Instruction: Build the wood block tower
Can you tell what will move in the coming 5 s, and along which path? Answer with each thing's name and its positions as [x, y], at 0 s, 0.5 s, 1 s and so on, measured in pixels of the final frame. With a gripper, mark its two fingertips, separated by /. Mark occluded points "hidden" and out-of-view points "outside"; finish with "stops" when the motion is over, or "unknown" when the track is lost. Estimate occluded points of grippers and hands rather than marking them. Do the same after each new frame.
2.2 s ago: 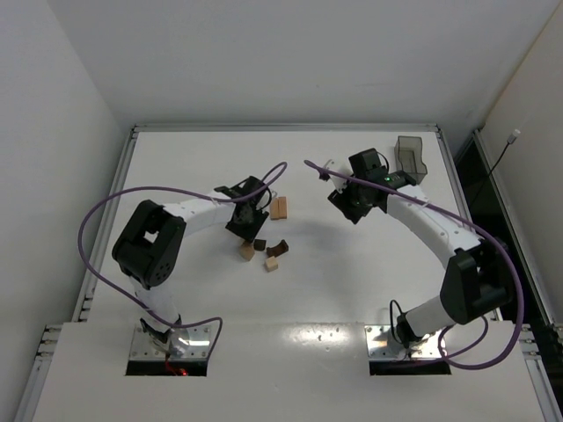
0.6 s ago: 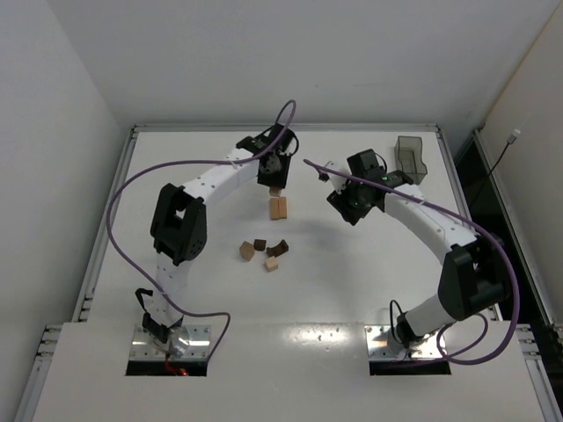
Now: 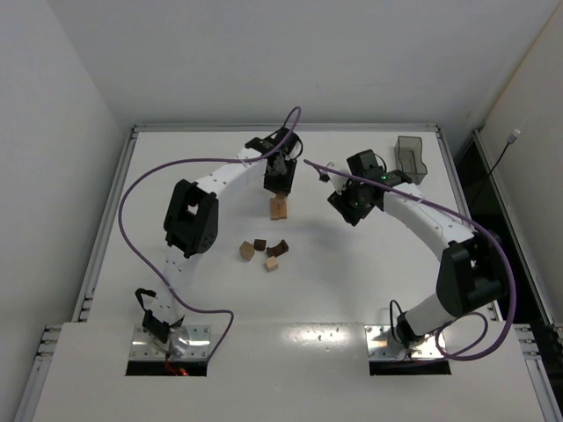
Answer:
robot's left gripper: [281, 193]/[287, 194] [278, 194]/[284, 195] [277, 197]/[283, 197] [276, 196]/[284, 197] [266, 194]/[291, 197] [169, 167]/[197, 156] [153, 198]/[178, 183] [158, 197]/[181, 183] [156, 200]/[179, 185] stops
robot's right gripper: [346, 219]/[353, 211] [346, 221]/[353, 213] [346, 221]/[353, 213] [345, 221]/[352, 213] [346, 220]/[352, 213] [316, 261]/[317, 233] [281, 274]/[276, 262] [273, 270]/[269, 258] [269, 267]/[265, 256] [276, 276]/[273, 270] [274, 260]/[273, 253]

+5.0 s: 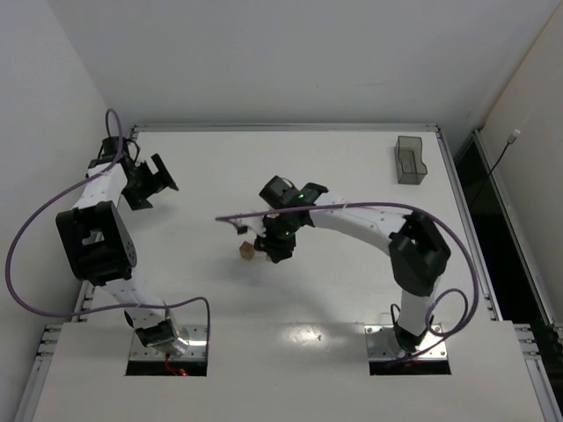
light wood cube: [270, 255] [276, 223] [278, 213] stops
robot's left gripper: [155, 204]/[178, 188] [155, 204]/[180, 189] [152, 204]/[178, 189] [153, 203]/[178, 188] [153, 203]/[178, 188] [153, 203]/[178, 188] [154, 203]/[179, 189] [168, 209]/[196, 200] [231, 226]/[246, 234] [239, 241]/[255, 254] [240, 245]/[254, 256]
robot's right gripper: [274, 260]/[273, 253] [277, 212]/[283, 209] [275, 217]/[281, 215] [275, 218]/[281, 216] [278, 215]/[284, 213] [275, 214]/[281, 213] [271, 213]/[285, 210] [282, 214]/[302, 201] [343, 220]/[365, 198] [356, 218]/[379, 197] [355, 219]/[378, 199]

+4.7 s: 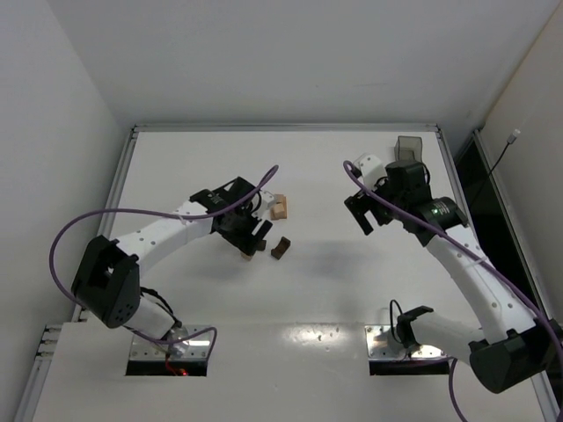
house-shaped wood block: [247, 251] [247, 251] [255, 230] [268, 217] [278, 214] stops
robot's left gripper: [238, 241]/[254, 253] [241, 248]/[254, 257] [250, 245]/[255, 248] [264, 219]/[267, 218] [271, 212]/[273, 210] [269, 214]/[272, 212] stops
robot's right gripper: [356, 218]/[379, 198] [355, 219]/[377, 199] [350, 218]/[371, 199] [310, 227]/[320, 208] [277, 234]/[282, 219] [268, 222]/[273, 209] [269, 221]/[273, 207] [274, 223]/[278, 210] [276, 224]/[280, 211] [275, 222]/[279, 209] [271, 221]/[275, 209]

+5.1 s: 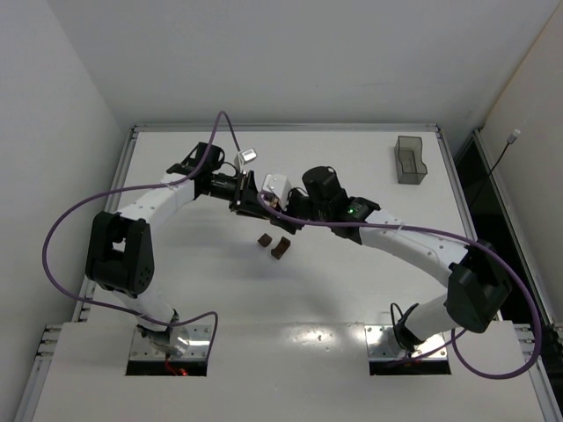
house-shaped wood block: [274, 215] [274, 216] [273, 217] [273, 217] [275, 218] [280, 181] [285, 194] [280, 196] [278, 198] stops
robot's left gripper: [269, 217]/[271, 216] [269, 219]/[271, 218] [269, 219]/[270, 218] [268, 218]/[269, 217] [248, 211]/[262, 204] [188, 203]/[217, 194] [180, 204]/[208, 194] [180, 205]/[209, 196] stops
robot's right gripper: [270, 222]/[274, 210] [270, 222]/[273, 212] [270, 221]/[272, 214] [270, 220]/[272, 213] [275, 227]/[277, 220] [276, 170]/[282, 168] [282, 187]/[288, 186] [278, 190]/[285, 190] [274, 190]/[280, 190] stops

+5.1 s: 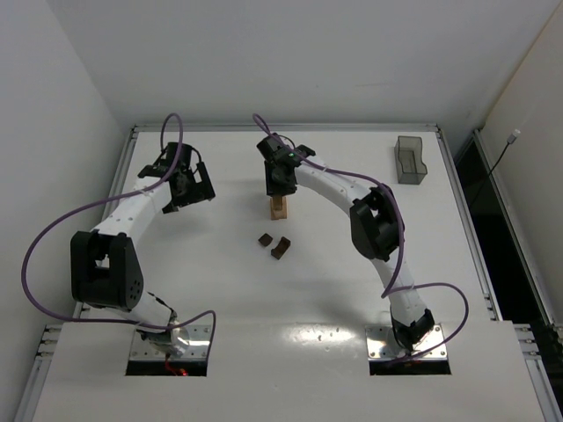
robot's left gripper: [181, 208]/[210, 199] [182, 208]/[210, 198] [182, 208]/[210, 198] [186, 218]/[215, 212] [247, 234]/[258, 244] [262, 261]/[262, 264] [275, 248]/[274, 259] [279, 251]/[277, 262] [278, 249]/[276, 260] [277, 251]/[275, 261] [280, 252]/[280, 252]
robot's right gripper: [273, 194]/[279, 194] [274, 195]/[280, 195] [271, 198]/[284, 197] [271, 198]/[292, 192] [344, 199]/[366, 180] [367, 210]/[390, 191] [380, 214]/[404, 197] stops

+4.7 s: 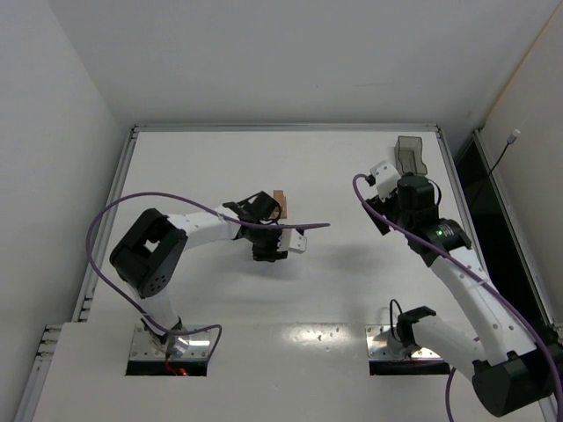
dark wood arch block: hidden hidden [299, 221] [295, 203] [277, 188] [279, 188] [282, 189] [286, 191] [290, 193] [322, 207] [341, 215]
robot's left gripper: [277, 251]/[275, 261] [280, 251]/[280, 252] [298, 234]/[298, 234] [292, 203]/[292, 203] [271, 186]/[271, 185] [269, 182]/[269, 182] [275, 187]/[275, 187] [282, 192]/[282, 192] [282, 196]/[281, 194] [243, 181]/[254, 173] [198, 180]/[222, 171]
robot's right gripper: [380, 213]/[403, 198] [379, 213]/[402, 198] [367, 220]/[389, 202] [346, 223]/[363, 200] [311, 229]/[317, 210] [295, 209]/[303, 193] [285, 201]/[295, 183] [276, 205]/[284, 186] [280, 199]/[284, 191] [317, 210]/[321, 204] [332, 217]/[337, 215]

